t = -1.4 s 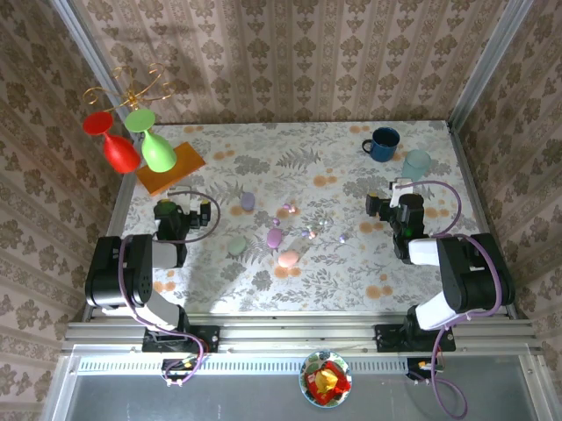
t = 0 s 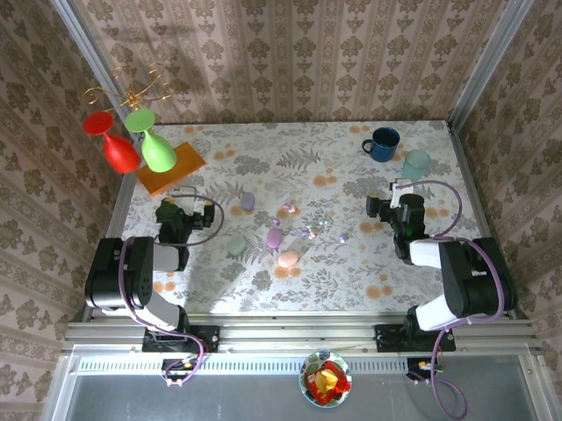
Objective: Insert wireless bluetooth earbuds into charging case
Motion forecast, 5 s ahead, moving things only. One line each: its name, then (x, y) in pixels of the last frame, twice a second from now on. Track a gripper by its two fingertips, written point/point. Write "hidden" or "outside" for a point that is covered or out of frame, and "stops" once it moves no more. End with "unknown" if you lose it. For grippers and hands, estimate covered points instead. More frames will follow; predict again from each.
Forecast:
purple earbud charging case: (274, 238) (274, 238) (274, 238) (274, 238) hidden hidden (287, 222) (298, 235) (307, 239) (308, 243) (309, 234)
robot's left gripper: (176, 199)/(206, 201) (200, 186)/(229, 199) (239, 191)/(267, 208) (246, 222)/(277, 229) (257, 235)/(283, 242) (267, 240)/(278, 243) (275, 228)/(285, 234) (289, 235)/(294, 244) (302, 234)/(306, 246) (304, 238)/(306, 250) (300, 230)/(307, 255)
robot's right gripper: (377, 195)/(407, 194) (380, 185)/(412, 185) (346, 215)/(374, 209) (321, 250)/(345, 234) (319, 254)/(342, 236) (321, 252)/(344, 234) (326, 232)/(352, 224) (324, 229)/(335, 234) (314, 234)/(322, 241) (310, 236)/(316, 240) (314, 232)/(316, 234)

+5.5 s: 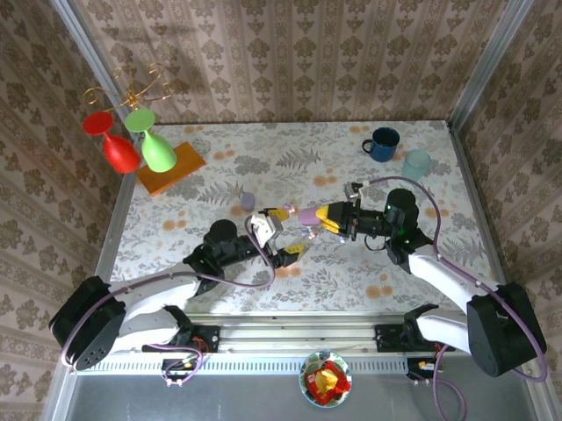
purple earbud charging case: (310, 217) (302, 215) (299, 215) (299, 215) (298, 214) (298, 213) (298, 212) (297, 215) stops
robot's left gripper: (288, 217)/(303, 244) (291, 207)/(302, 232) (295, 206)/(301, 224) (299, 209)/(304, 223) (299, 208)/(304, 225) (299, 210)/(303, 222) (300, 212)/(302, 220) (297, 217)/(299, 225) (297, 220)/(299, 228) stops
robot's right gripper: (318, 213)/(318, 216) (309, 212)/(308, 215) (307, 210)/(306, 214) (307, 210)/(306, 214) (307, 210)/(306, 214) (306, 209)/(305, 212) (318, 199)/(316, 208) (317, 214)/(331, 199) (302, 229)/(319, 203) (304, 217)/(325, 192) (304, 207)/(327, 185)

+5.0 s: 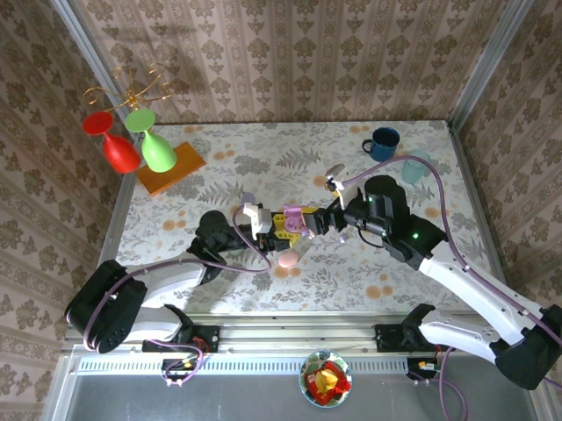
purple earbud charging case: (295, 219) (291, 213) (275, 201) (241, 181) (223, 175) (211, 172) (206, 170) (205, 169) (205, 169) (213, 172) (236, 177)
robot's left gripper: (298, 223)/(300, 232) (292, 213)/(295, 222) (287, 212)/(290, 220) (245, 186)/(250, 192) (225, 180)/(231, 185) (216, 177)/(222, 182) (209, 175)/(215, 179) (208, 174)/(215, 179) (209, 175)/(215, 179) (212, 175)/(219, 180) (237, 182)/(243, 188)
robot's right gripper: (304, 207)/(327, 185) (332, 199)/(357, 184) (320, 209)/(340, 212) (291, 221)/(311, 216) (276, 229)/(292, 219) (278, 228)/(288, 217) (272, 222)/(280, 214) (274, 221)/(279, 215) (274, 217)/(276, 215) (286, 223)/(288, 221) (302, 215)/(304, 215)

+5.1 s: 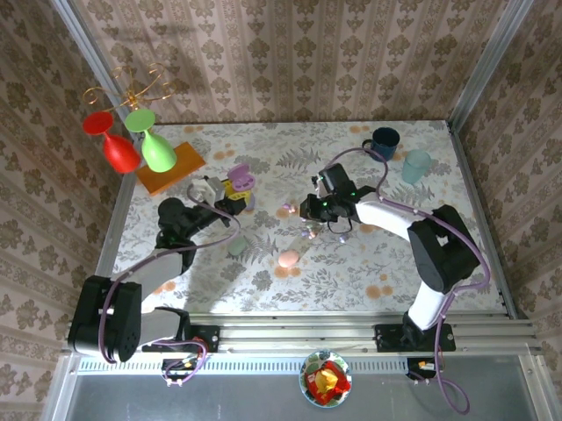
purple earbud charging case: (241, 178) (256, 177) (265, 179) (270, 181) (275, 182) (280, 184) (278, 183) (275, 182) (263, 175) (246, 173) (243, 174)
purple earbud: hidden (297, 209) (294, 194) (288, 192) (282, 190) (277, 189) (276, 188) (275, 187) (263, 181) (247, 180) (244, 182)
robot's left gripper: (243, 183)/(248, 189) (257, 182)/(263, 189) (268, 184)/(273, 191) (280, 187)/(285, 193) (283, 187)/(287, 194) (283, 189)/(287, 196) (283, 190)/(287, 197) (279, 187)/(283, 194) (263, 179)/(268, 186) (247, 178)/(253, 184) (244, 179)/(250, 185)
robot's right gripper: (302, 213)/(304, 213) (298, 201)/(300, 202) (296, 186)/(296, 187) (283, 179)/(284, 180) (280, 182)/(281, 183) (279, 182)/(282, 183) (280, 183)/(283, 184) (280, 182)/(286, 184) (301, 185)/(311, 184) (285, 211)/(296, 214) (271, 207)/(282, 210)

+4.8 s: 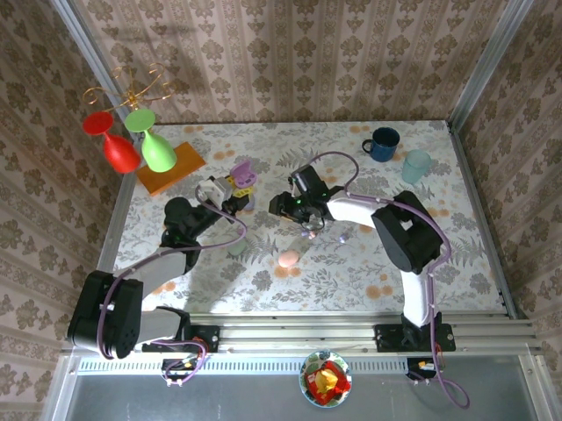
purple earbud charging case: (243, 175) (242, 174) (240, 174) (240, 174) (240, 174) (243, 176) (253, 185) (269, 192) (280, 200) stops
purple earbud: (244, 182) (243, 182) (241, 182) (241, 182) (241, 182) (243, 184) (252, 192) (267, 199) (278, 206) stops
robot's left gripper: (244, 179)/(250, 185) (243, 179)/(249, 185) (242, 178)/(248, 184) (241, 177)/(247, 183) (241, 178)/(247, 184) (242, 179)/(248, 185) (251, 188)/(257, 195) (267, 195)/(272, 202) (280, 205)/(283, 212) stops
robot's right gripper: (272, 209)/(283, 213) (274, 204)/(285, 208) (279, 199)/(290, 203) (284, 192)/(293, 195) (284, 196)/(291, 199) (283, 198)/(287, 199) (299, 198)/(304, 198) (315, 180)/(319, 178) (294, 196)/(297, 191) (290, 201)/(292, 197) (290, 202)/(293, 198)

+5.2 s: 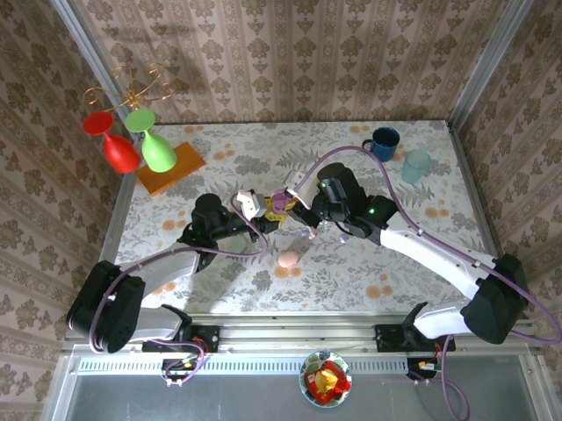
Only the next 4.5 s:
purple earbud charging case: (282, 202) (269, 193) (257, 185) (244, 178) (234, 177) (234, 178) (235, 179) (238, 181) (240, 183) (242, 184)
purple earbud: (279, 208) (267, 200) (255, 192) (243, 185) (233, 184) (233, 185) (234, 186) (237, 188) (239, 190) (241, 191)
robot's left gripper: (282, 206)/(285, 214) (280, 203)/(283, 210) (255, 182)/(261, 190) (245, 184)/(251, 190) (236, 181)/(242, 188) (235, 181)/(242, 188) (236, 184)/(242, 190) (235, 184)/(241, 190) (235, 184)/(242, 190) (244, 189)/(250, 195)
robot's right gripper: (288, 205)/(293, 198) (289, 201)/(300, 184) (304, 199)/(317, 193) (276, 213)/(288, 211) (246, 223)/(256, 220) (238, 229)/(247, 226) (238, 233)/(245, 230) (244, 231)/(248, 229) (280, 216)/(284, 215) (343, 227)/(348, 228)

